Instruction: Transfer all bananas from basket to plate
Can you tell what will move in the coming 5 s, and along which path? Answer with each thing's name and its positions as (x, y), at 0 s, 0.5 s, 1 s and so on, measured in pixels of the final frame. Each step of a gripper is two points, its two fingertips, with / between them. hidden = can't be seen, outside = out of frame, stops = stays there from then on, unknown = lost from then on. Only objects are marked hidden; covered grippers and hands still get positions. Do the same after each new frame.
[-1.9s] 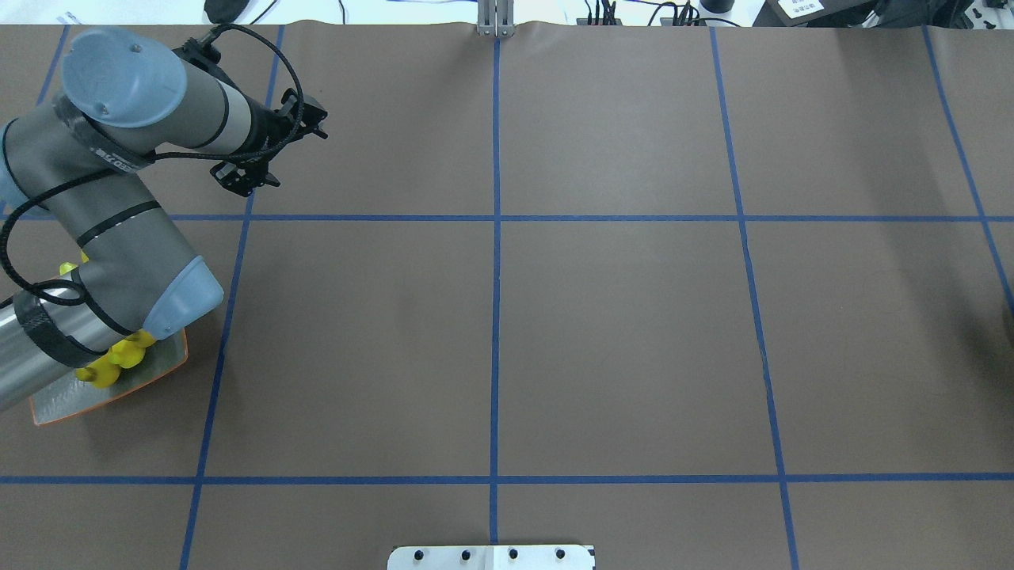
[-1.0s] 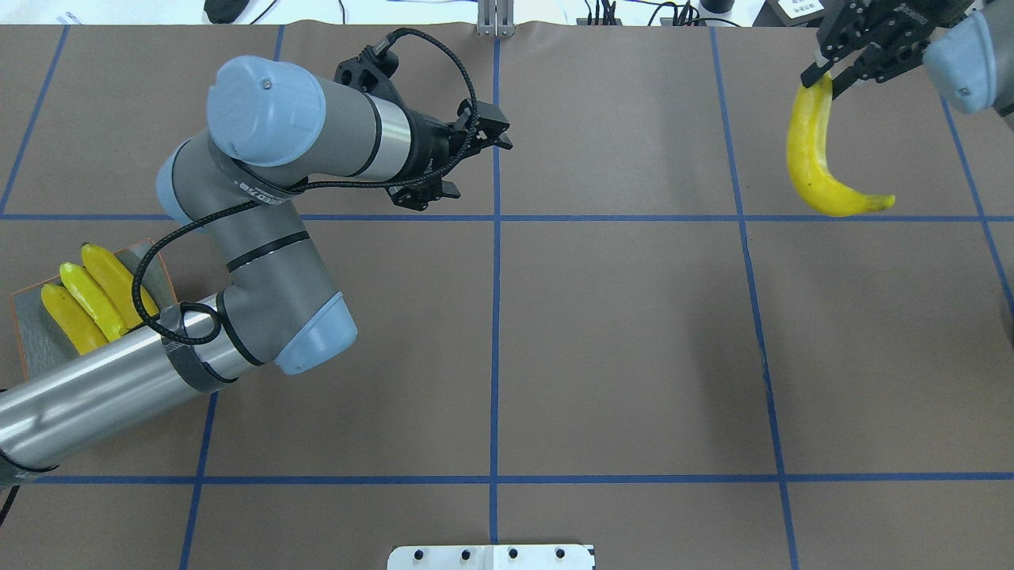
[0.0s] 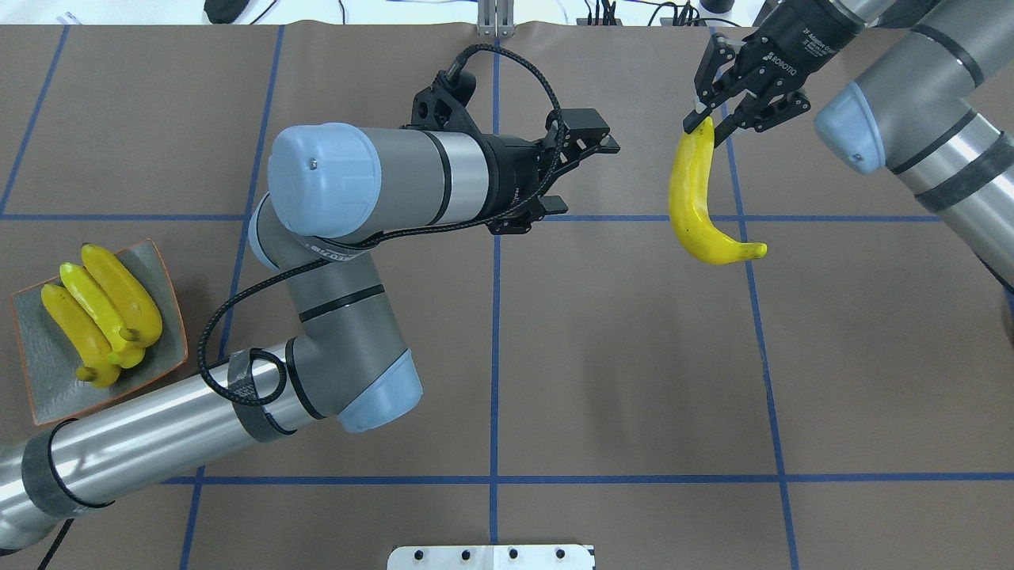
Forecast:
yellow banana: (700, 206) (666, 215) (634, 223) (619, 225) (603, 226) (597, 226) (597, 226) (597, 226) (598, 225) stops
robot's left gripper: (564, 201)/(611, 146) (569, 212)/(617, 161) (550, 211)/(597, 163) (533, 213)/(578, 167) (534, 225)/(578, 179) (548, 243)/(593, 196) (564, 244)/(609, 197) (569, 241)/(612, 198) (575, 238)/(612, 201) (585, 232)/(607, 210) (585, 231)/(603, 213)
robot's right gripper: (689, 130)/(710, 142) (652, 136)/(674, 149) (620, 147)/(643, 158) (595, 152)/(618, 162) (585, 151)/(608, 162) (583, 151)/(607, 161) (583, 151)/(607, 161) (584, 151)/(607, 161) (583, 151)/(607, 161) (583, 150)/(607, 161) (571, 135)/(627, 161)

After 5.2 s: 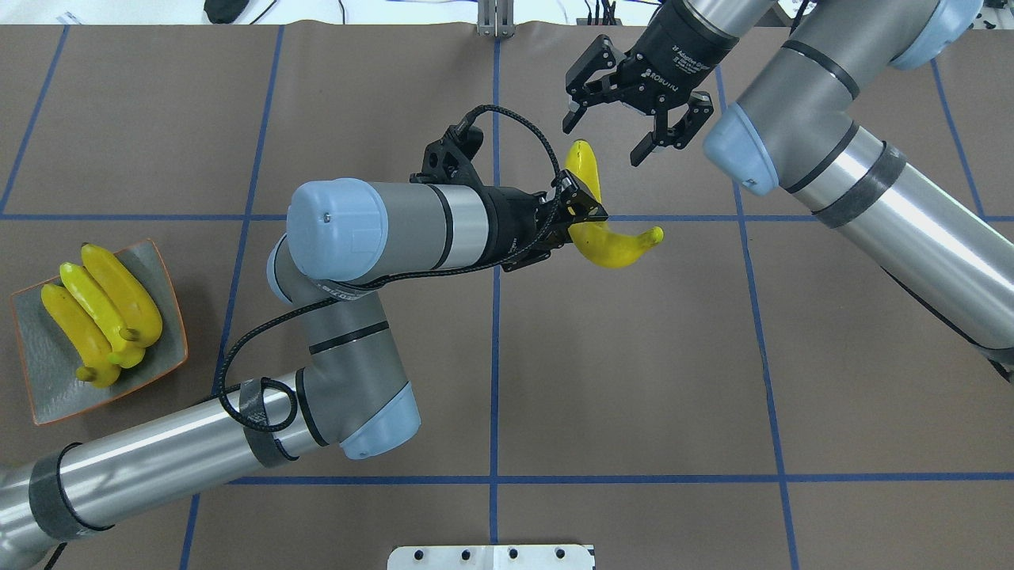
yellow banana: (600, 217) (572, 202) (425, 162) (224, 139) (46, 184) (21, 245) (21, 291) (35, 311) (40, 316) stops
robot's left gripper: (584, 231)/(602, 213) (569, 218)/(586, 200) (426, 179)/(440, 160) (204, 150)/(216, 129) (37, 202)/(47, 179) (4, 261)/(15, 238) (15, 308)/(28, 287) (25, 329)/(39, 308) (34, 335)/(48, 314) stops
robot's right gripper: (569, 132)/(631, 161) (576, 124)/(638, 154) (607, 97)/(667, 130) (625, 83)/(684, 116) stops

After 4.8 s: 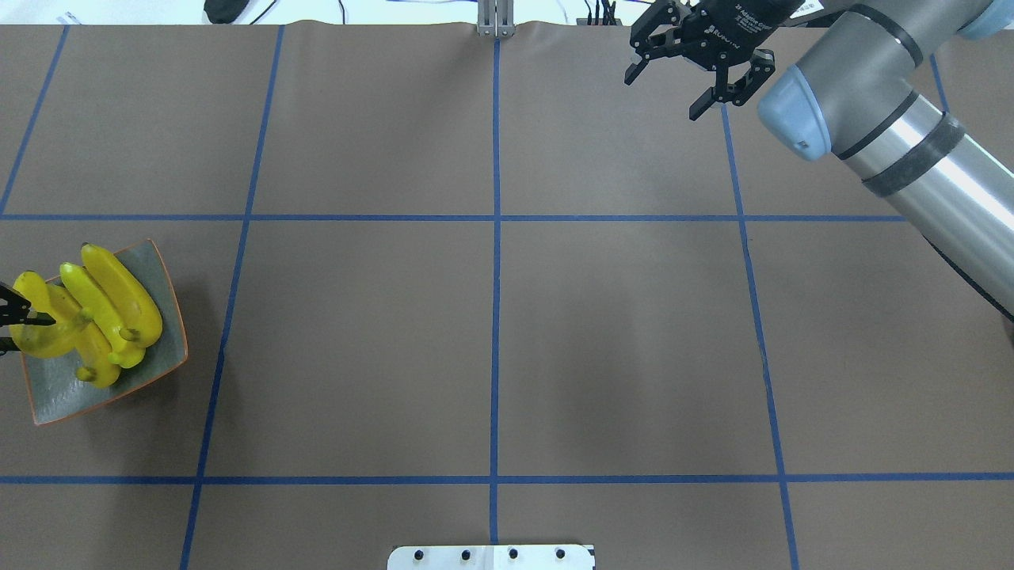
robot's left gripper: (37, 342)/(51, 320) (35, 343)/(50, 320) (32, 346)/(52, 316) (41, 342)/(63, 308) (73, 311)/(110, 253) (99, 203)/(147, 150) (41, 108)/(109, 80) outside/(27, 71) outside outside outside
robot's right gripper: (630, 83)/(689, 115) (630, 84)/(689, 116) (630, 84)/(689, 116) (632, 85)/(691, 117) (638, 84)/(697, 115) (701, 81)/(758, 104) (834, 78)/(890, 87) (967, 96)/outside outside outside outside

